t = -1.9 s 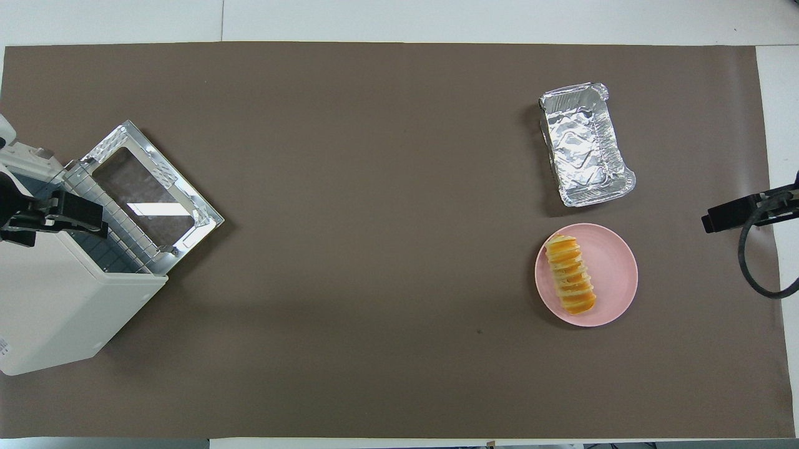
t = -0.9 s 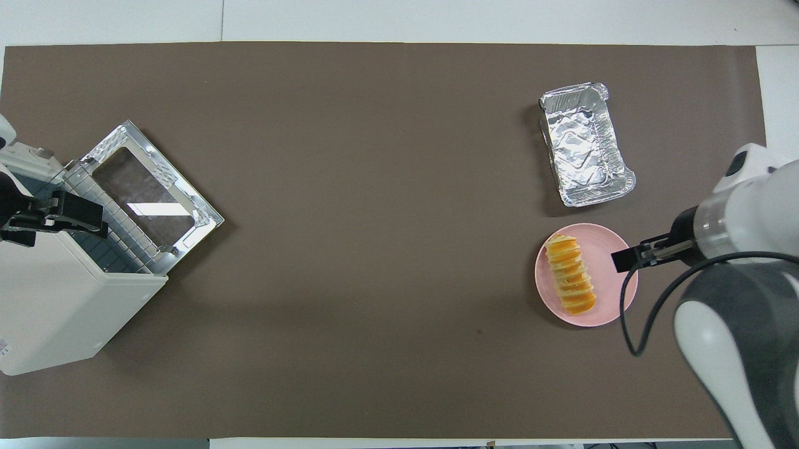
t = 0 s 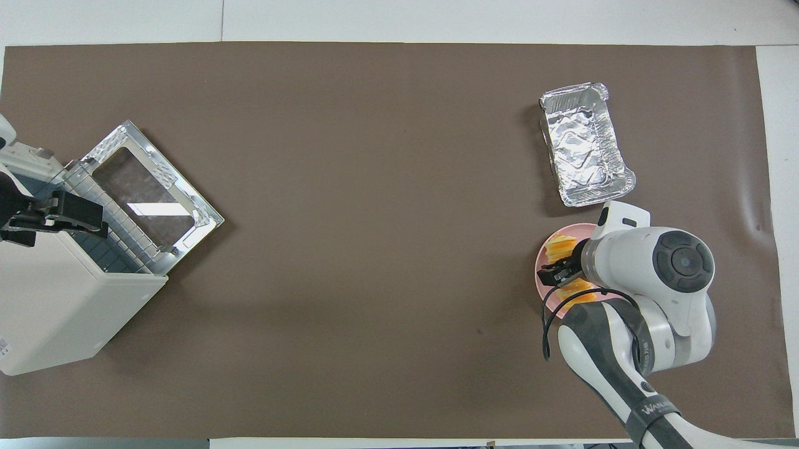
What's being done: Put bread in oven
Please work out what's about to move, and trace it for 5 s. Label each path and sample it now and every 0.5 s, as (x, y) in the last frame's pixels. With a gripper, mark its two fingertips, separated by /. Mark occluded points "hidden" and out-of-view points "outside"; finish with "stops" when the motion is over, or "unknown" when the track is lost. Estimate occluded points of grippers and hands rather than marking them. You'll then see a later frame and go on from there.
ridged golden bread: (571, 274) (572, 273) (604, 231) (595, 169) (585, 147) (586, 150) (587, 151) (590, 155) (594, 160) (531, 167) (432, 206)
aluminium foil tray: (586, 145) (586, 145) (586, 145) (586, 145) (586, 145) (588, 149) (589, 150) (591, 154) (594, 159) (529, 166) (427, 207)
robot's right gripper: (585, 248)/(547, 268) (573, 252)/(560, 259) (602, 217)/(596, 220) (601, 145)/(596, 147) (584, 127)/(579, 129) (613, 128)/(584, 140) (647, 112)/(608, 131) (622, 126)/(599, 138) (611, 138)/(611, 138) (564, 144)/(563, 144) (428, 195)/(427, 195)

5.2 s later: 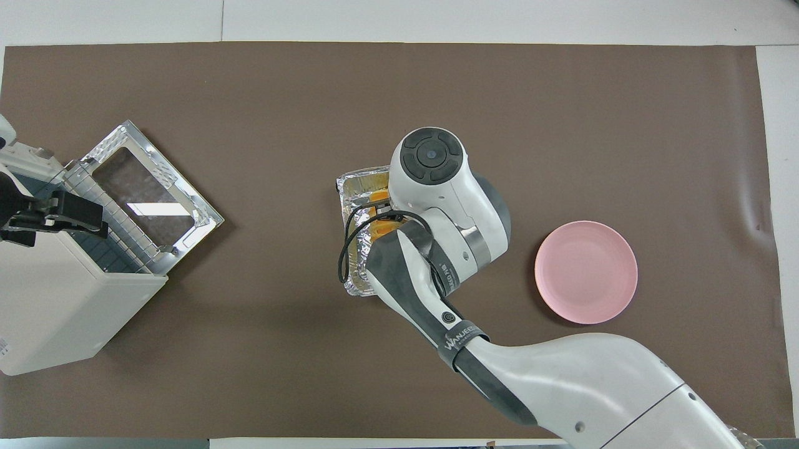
ridged golden bread: (385, 228) (395, 234) (395, 234) hidden hidden hidden (395, 234) (362, 218) (282, 178) (148, 175) (111, 204)
aluminium foil tray: (378, 231) (388, 237) (388, 237) (388, 237) (388, 237) (388, 237) (389, 237) (357, 223) (276, 188) (132, 186) (94, 209)
robot's left gripper: (100, 230)/(31, 238) (100, 226)/(31, 235) (111, 213)/(43, 219) (305, 181)/(247, 191) (427, 203)/(382, 214) (440, 203)/(400, 215) (429, 219)/(412, 224) (410, 226)/(409, 226) (317, 154)/(317, 155) (154, 138)/(153, 138) (127, 180)/(126, 181)
robot's right gripper: (411, 215)/(410, 215) (435, 214)/(409, 218) (543, 174)/(489, 181) (678, 148)/(619, 158) (761, 190)/(695, 197) (781, 197)/(713, 204) (790, 204)/(720, 214) (793, 210)/(723, 220) stops

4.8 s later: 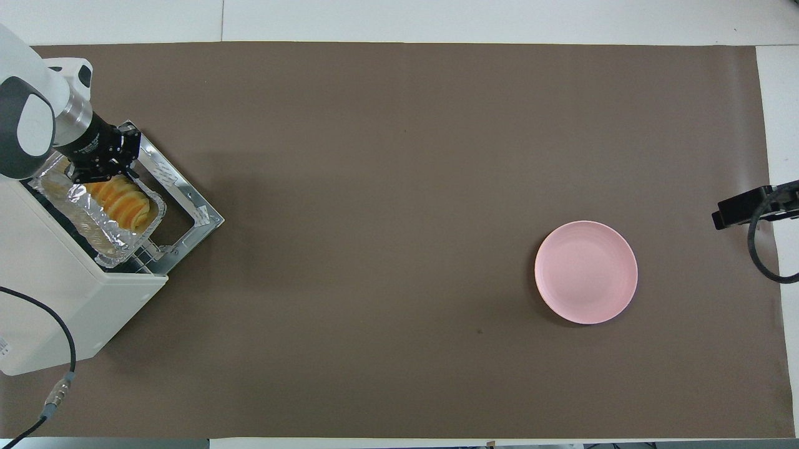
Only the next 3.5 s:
ridged golden bread: (117, 200) (96, 212) (86, 221) stops
aluminium foil tray: (99, 207) (82, 214) (74, 221) stops
robot's left gripper: (132, 173)/(131, 173) (113, 188)/(113, 188) (104, 198)/(103, 199) (116, 174)/(83, 197) (113, 128)/(64, 159) (50, 180)/outside (32, 228)/outside (39, 218)/outside

